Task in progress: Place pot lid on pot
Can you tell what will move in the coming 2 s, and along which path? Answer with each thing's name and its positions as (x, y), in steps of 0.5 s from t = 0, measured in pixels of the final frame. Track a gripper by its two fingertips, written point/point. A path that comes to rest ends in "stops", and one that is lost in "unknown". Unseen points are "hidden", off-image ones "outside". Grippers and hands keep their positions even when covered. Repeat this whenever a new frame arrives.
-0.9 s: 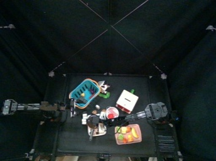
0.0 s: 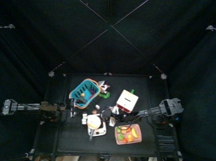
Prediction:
robot's right gripper: (105, 118)/(106, 112) (109, 115)/(111, 110) stops

